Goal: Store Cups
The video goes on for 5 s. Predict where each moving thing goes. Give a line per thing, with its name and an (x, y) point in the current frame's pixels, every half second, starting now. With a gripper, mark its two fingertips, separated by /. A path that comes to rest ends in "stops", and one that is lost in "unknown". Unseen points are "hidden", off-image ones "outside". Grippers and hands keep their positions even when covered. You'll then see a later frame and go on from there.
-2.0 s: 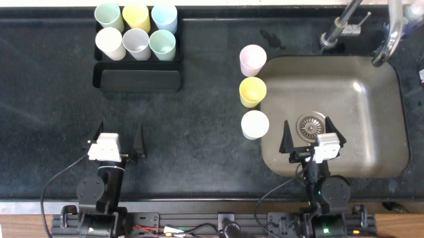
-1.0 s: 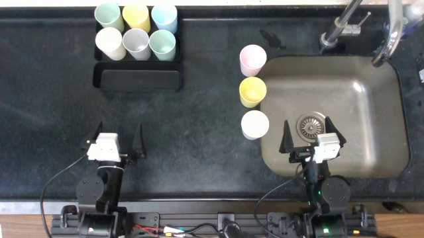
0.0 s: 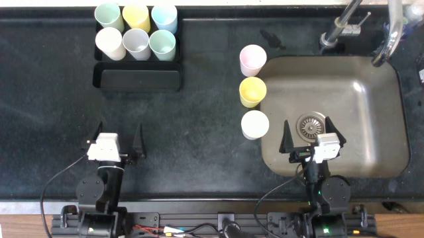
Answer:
pink cup: (252, 60) (252, 60) (252, 60) (252, 60) (252, 60) (252, 60) (250, 60) (246, 59) (201, 50) (156, 42) (126, 49)
robot's left gripper: (101, 120)/(136, 122) (104, 120)/(138, 121) (108, 76)/(146, 78) (169, 40)/(206, 40) (219, 44)/(255, 42) (219, 56)/(251, 53) (220, 51)/(246, 48) (228, 56)/(237, 56) (232, 55)/(233, 55) (161, 22)/(162, 22) (102, 57)/(103, 57)

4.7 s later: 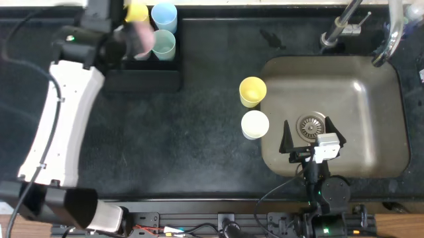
pink cup: (138, 38) (119, 56) (108, 67) (109, 68) (108, 69) stops
robot's left gripper: (122, 44)/(123, 43) (96, 63)/(97, 63) (94, 70)/(95, 70) (97, 70)/(98, 70) (94, 72)/(95, 72) (95, 75)/(96, 74) (91, 75)/(100, 73) (77, 71)/(97, 63) (137, 55)/(162, 45) (210, 83)/(236, 79) (226, 85)/(250, 82)

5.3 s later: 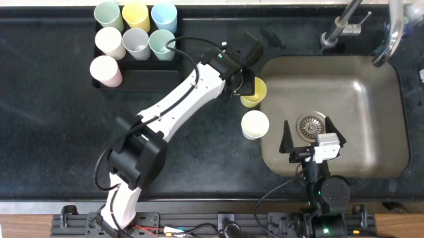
yellow cup: (252, 92) (247, 83) (231, 76) (172, 74) (134, 71) stops
robot's left gripper: (227, 86)/(248, 84) (239, 84)/(240, 84) (216, 65)/(217, 64) (137, 70)/(137, 69) (128, 86)/(128, 85) (132, 80)/(132, 79) (133, 84)/(133, 83) (134, 85)/(134, 84) (135, 90)/(134, 76) (123, 81)/(119, 57) (62, 26)/outside

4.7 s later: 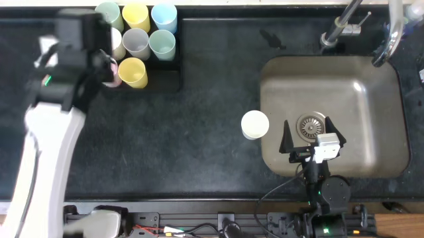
robot's left gripper: (99, 55)/(94, 18) (74, 54)/(105, 42) (92, 97)/(132, 101) (95, 113)/(132, 116) (103, 120)/(137, 122) stops
robot's right gripper: (287, 121)/(324, 117) (287, 121)/(324, 117) (287, 121)/(324, 117) (287, 121)/(324, 117) (287, 121)/(324, 117) (287, 121)/(324, 117) (287, 121)/(324, 117) (287, 121)/(324, 117) (287, 121)/(324, 116) (301, 109)/(345, 103) (285, 122)/(323, 115)

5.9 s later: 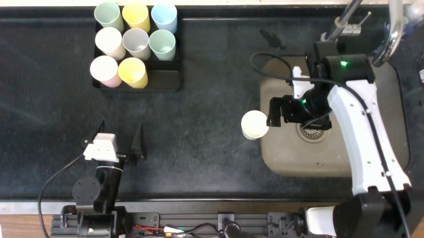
white cup: (255, 125) (255, 125) (255, 125) (256, 123) (258, 120) (254, 104) (233, 79) (192, 74) (161, 71) (167, 71) (169, 72)
robot's right gripper: (270, 125)/(303, 126) (268, 128)/(300, 125) (264, 125)/(295, 120) (265, 124)/(283, 121) (270, 121)/(270, 121) (267, 117)/(268, 117) (246, 60)/(246, 60) (183, 59)/(184, 59) (176, 74)/(176, 74) (181, 72)/(181, 72) (181, 72)/(181, 72)

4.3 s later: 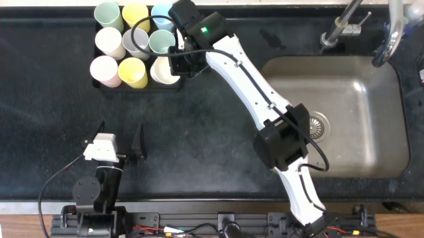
robot's right gripper: (179, 72)/(180, 72) (182, 75)/(182, 75) (181, 74)/(182, 74) (181, 74)/(182, 74) (180, 74)/(184, 74) (174, 68)/(186, 68) (200, 34)/(230, 30) (277, 16)/(321, 10) (292, 72)/(337, 64) (286, 108)/(325, 102) (288, 117)/(325, 112)

